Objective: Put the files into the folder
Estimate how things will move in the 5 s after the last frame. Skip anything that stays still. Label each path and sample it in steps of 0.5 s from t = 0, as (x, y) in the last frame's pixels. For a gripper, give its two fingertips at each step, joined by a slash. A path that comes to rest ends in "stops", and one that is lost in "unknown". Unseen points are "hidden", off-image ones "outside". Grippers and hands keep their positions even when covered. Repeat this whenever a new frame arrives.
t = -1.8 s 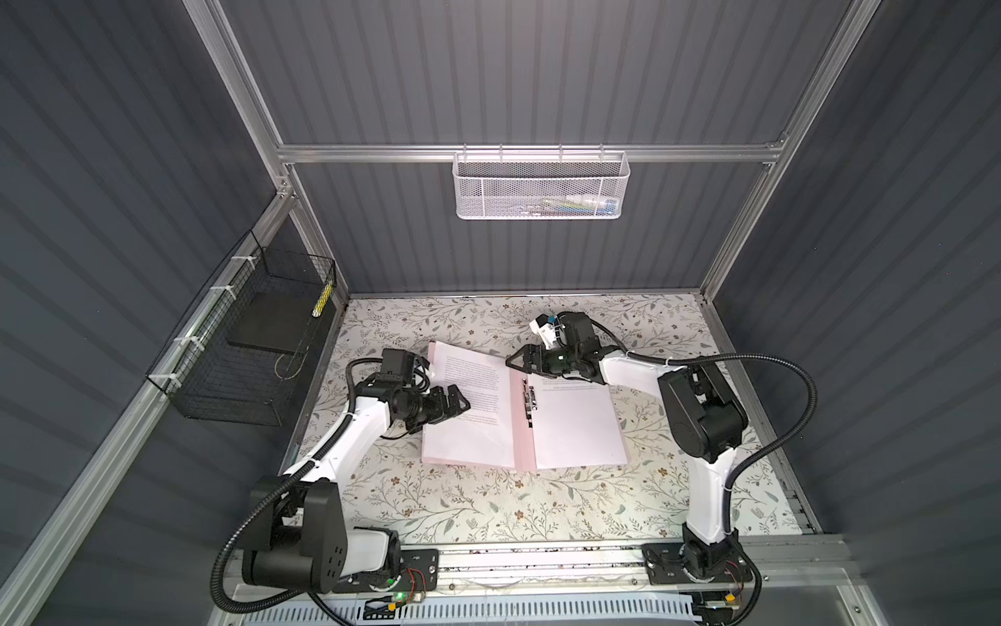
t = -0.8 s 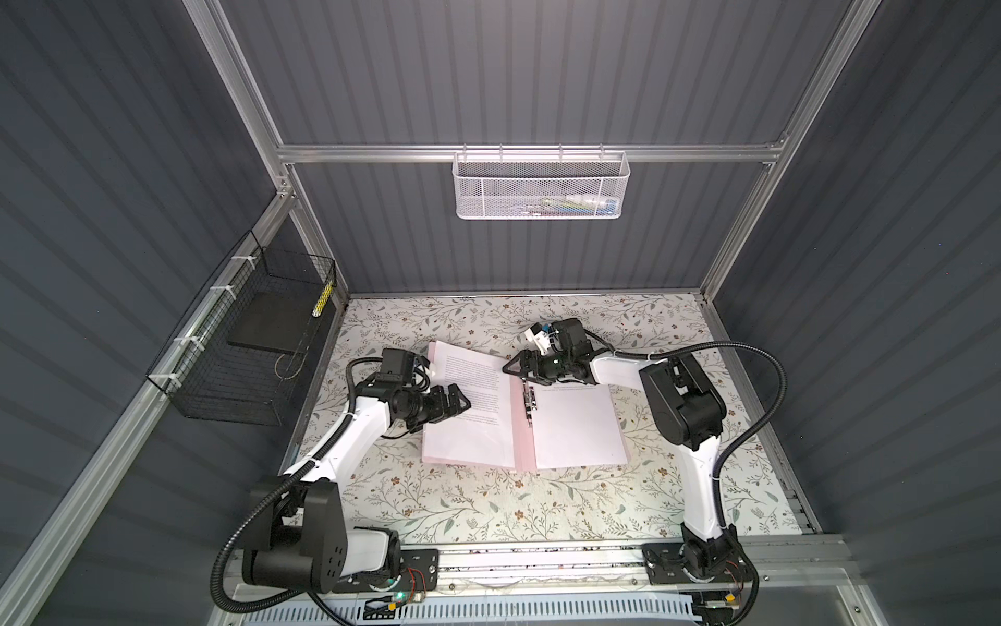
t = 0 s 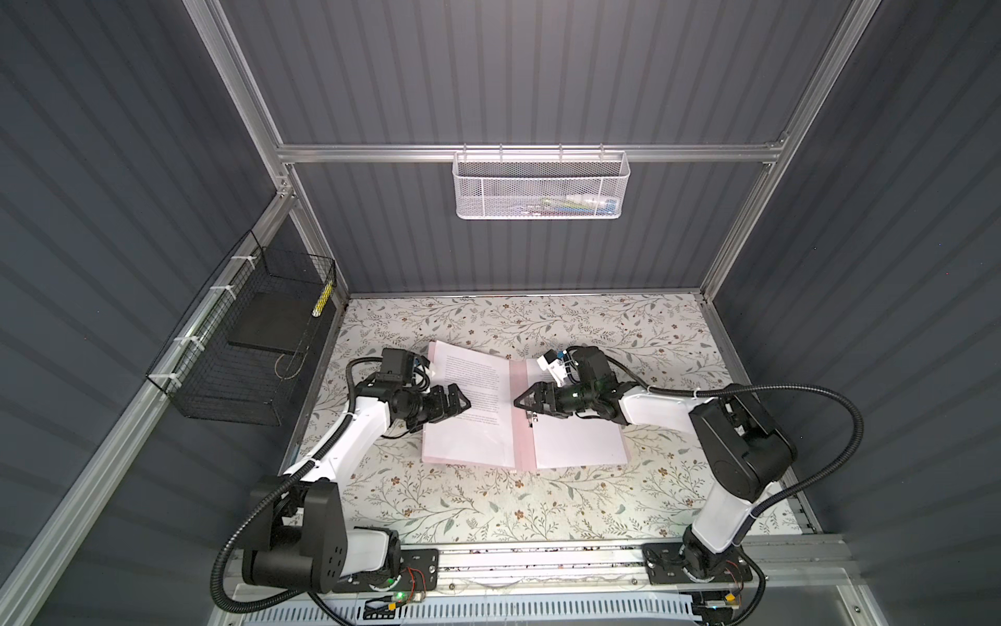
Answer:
robot's left gripper: (438, 418)/(470, 405) (434, 415)/(466, 403) (440, 422)/(472, 410) (441, 422)/(473, 410) (442, 422)/(473, 410) (441, 421)/(473, 409) (441, 421)/(473, 409) (445, 420)/(468, 410) (455, 418)/(458, 416) (452, 426)/(452, 425) (449, 429)/(450, 429)
robot's right gripper: (517, 404)/(531, 406) (539, 402)/(557, 414) (535, 409)/(539, 417) (527, 400)/(529, 405) (526, 403)/(528, 408) (527, 408)/(528, 411) (527, 411)/(527, 411) (532, 415)/(532, 415) (533, 414)/(533, 414) (540, 418)/(540, 418) (543, 421)/(543, 421)

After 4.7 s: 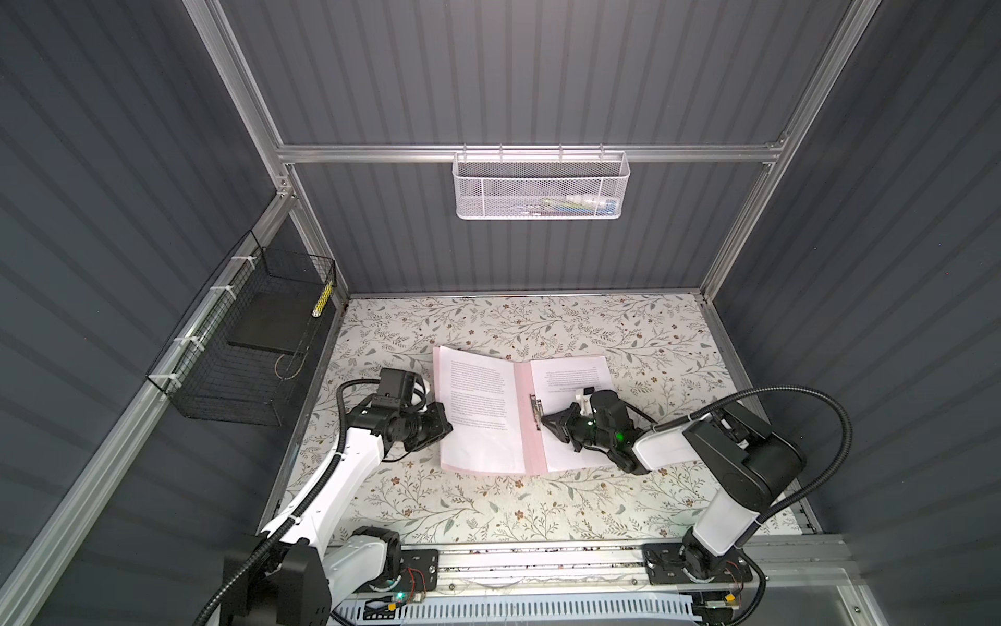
pink folder: (530, 413) (529, 411) (529, 408) (529, 408) (529, 407) (538, 405) (553, 401) (565, 399) stops
robot's left gripper: (449, 428)/(450, 427) (449, 428)/(450, 428) (449, 427)/(450, 426) (449, 424)/(450, 423) (449, 426)/(450, 425) (454, 404)/(475, 394) (497, 375)/(522, 366) (567, 392)/(597, 391) (565, 401)/(594, 398) (497, 327)/(533, 322) (379, 393)/(417, 383)
robot's right gripper: (544, 419)/(544, 419) (541, 422)/(541, 422) (540, 421)/(540, 421) (538, 419)/(538, 419) (533, 418)/(539, 423) (583, 381)/(613, 392) (594, 387)/(620, 401) (632, 373)/(651, 396) (652, 364)/(675, 383) (667, 351)/(699, 364) (658, 388)/(694, 396)

